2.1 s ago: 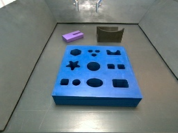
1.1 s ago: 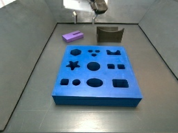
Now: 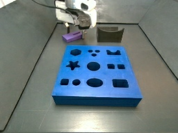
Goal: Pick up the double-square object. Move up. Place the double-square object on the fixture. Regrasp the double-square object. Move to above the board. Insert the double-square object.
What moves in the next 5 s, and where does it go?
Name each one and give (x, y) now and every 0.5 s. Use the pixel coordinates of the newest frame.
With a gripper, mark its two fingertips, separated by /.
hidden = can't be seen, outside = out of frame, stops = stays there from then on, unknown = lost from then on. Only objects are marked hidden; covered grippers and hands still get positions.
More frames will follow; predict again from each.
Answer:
purple double-square block: (73, 36) (73, 36) (72, 37) (71, 36) (72, 36) (71, 31) (70, 23) (69, 12) (70, 7) (76, 9) (86, 14)
gripper: (83, 38)/(70, 35) (83, 39)/(71, 34) (79, 38)/(74, 35) (78, 37)/(73, 34) (79, 37)/(74, 34) (79, 32)/(74, 30) (79, 24)/(73, 22) (79, 15)/(73, 13) (78, 2)/(72, 1) (85, 9)/(77, 8) (93, 14)/(85, 14)

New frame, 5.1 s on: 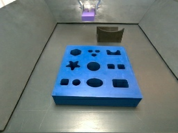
purple double-square block: (88, 15) (99, 10) (107, 3) (110, 0) (111, 7) (111, 19) (110, 32) stops
gripper: (94, 14)/(86, 14) (102, 15)/(95, 15) (111, 2)/(103, 2) (115, 2)/(107, 2) (114, 11)/(106, 11) (114, 23)/(106, 23) (116, 33)/(103, 33) (119, 25)/(103, 26) (122, 14)/(105, 14) (125, 5)/(106, 4) (128, 1)/outside

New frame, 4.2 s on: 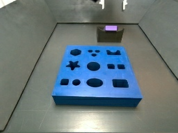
gripper: (123, 11)/(105, 11) outside (128, 1)/outside (127, 1)/outside outside outside outside (122, 4)/(103, 3) (119, 17)/(101, 16) (117, 26)/(101, 26) (113, 30)/(106, 30)

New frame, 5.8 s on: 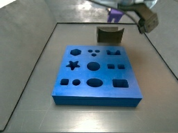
purple double-square block: (116, 14) (117, 4) (111, 0) (103, 0) (98, 0) (94, 0) (103, 7) (114, 20) (115, 33) (116, 46) (117, 53)
gripper: (120, 15)/(111, 14) (122, 1)/(112, 1) outside outside outside outside outside (124, 19)/(109, 19) (123, 39)/(109, 40) (123, 46)/(110, 47) (123, 48)/(110, 48)

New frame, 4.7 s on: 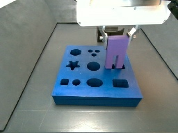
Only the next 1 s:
purple double-square block: (117, 52) (117, 55) (118, 58)

